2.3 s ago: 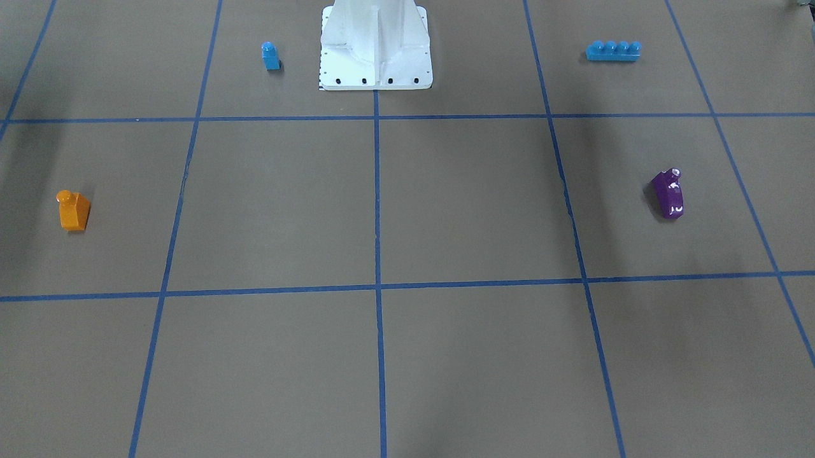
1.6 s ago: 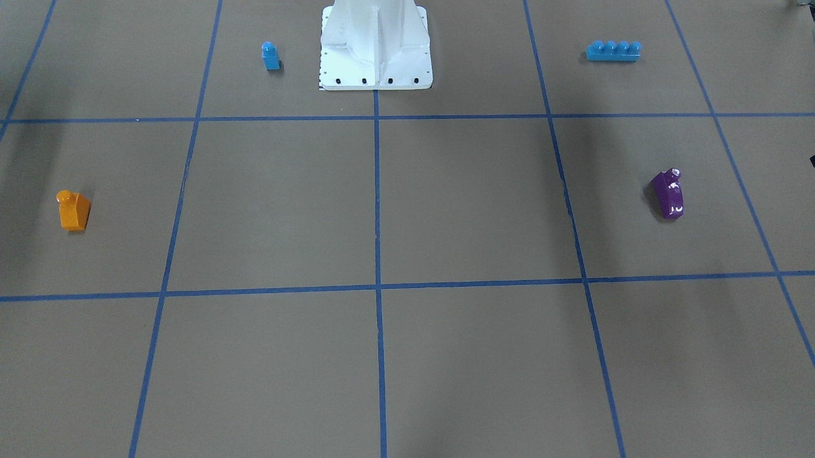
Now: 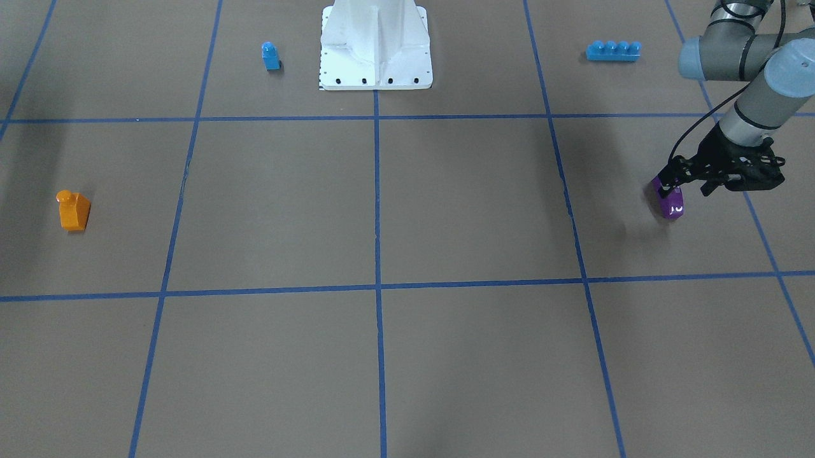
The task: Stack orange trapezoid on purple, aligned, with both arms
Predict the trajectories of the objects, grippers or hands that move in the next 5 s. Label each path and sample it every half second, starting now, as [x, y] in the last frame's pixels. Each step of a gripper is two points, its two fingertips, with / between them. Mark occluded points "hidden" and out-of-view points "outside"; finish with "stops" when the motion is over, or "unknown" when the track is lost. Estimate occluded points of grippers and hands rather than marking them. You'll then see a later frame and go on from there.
purple trapezoid block: [669, 193] [666, 192] [664, 191] [626, 203] [544, 229] [462, 255] [404, 270] [392, 263] [380, 257] [374, 253] [374, 253]
robot's left gripper: [701, 196]/[661, 197] [687, 183]/[651, 184] [672, 181]/[651, 181] [659, 181]/[645, 181] [599, 221]/[583, 218] [487, 247]/[469, 242] [411, 249]/[395, 244] [396, 245]/[381, 239] [390, 242]/[372, 235] [399, 249]/[360, 234] [434, 261]/[383, 246]
robot's right gripper: outside outside outside outside outside outside outside outside outside outside [24, 191]/outside

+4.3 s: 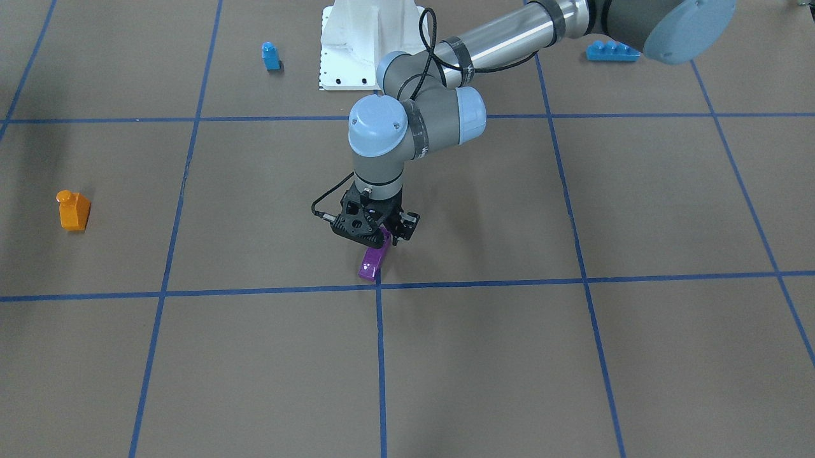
orange trapezoid block: [73, 211] [73, 211] [73, 211] [73, 211] [73, 211] [75, 209] [79, 204] [84, 199] [184, 205] [294, 212] [367, 219]
robot's left gripper: [391, 243]/[368, 234] [410, 260]/[364, 244] [464, 251]/[408, 234] [541, 232]/[480, 213] [576, 229]/[515, 210] [585, 225]/[524, 205] [586, 225]/[525, 206] [621, 227]/[558, 208] [738, 231]/[670, 211] outside/[778, 197] outside/[795, 191]
robot's right gripper: outside outside [49, 188]/[0, 190] [75, 196]/[27, 197] [94, 208]/[47, 210] [95, 213]/[56, 215] [90, 206]/[67, 207] [99, 192]/[82, 193] [191, 202]/[173, 201] [351, 208]/[334, 203] [384, 219]/[368, 212]

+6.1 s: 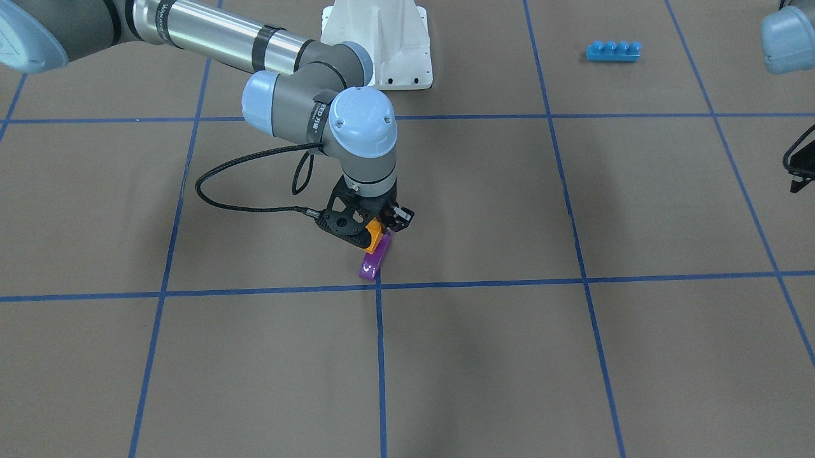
robot's left gripper: outside/[796, 189] outside/[797, 188] outside/[797, 188] outside/[797, 188] outside/[797, 188] outside/[797, 187] outside/[801, 186] outside/[814, 177] outside outside outside
robot's right gripper: [387, 233]/[372, 225] [389, 234]/[374, 227] [390, 236]/[375, 229] [389, 238]/[373, 231] [391, 239]/[376, 233] [392, 241]/[376, 235] [410, 234]/[366, 217] [283, 202]/[231, 195] [18, 225]/outside outside outside

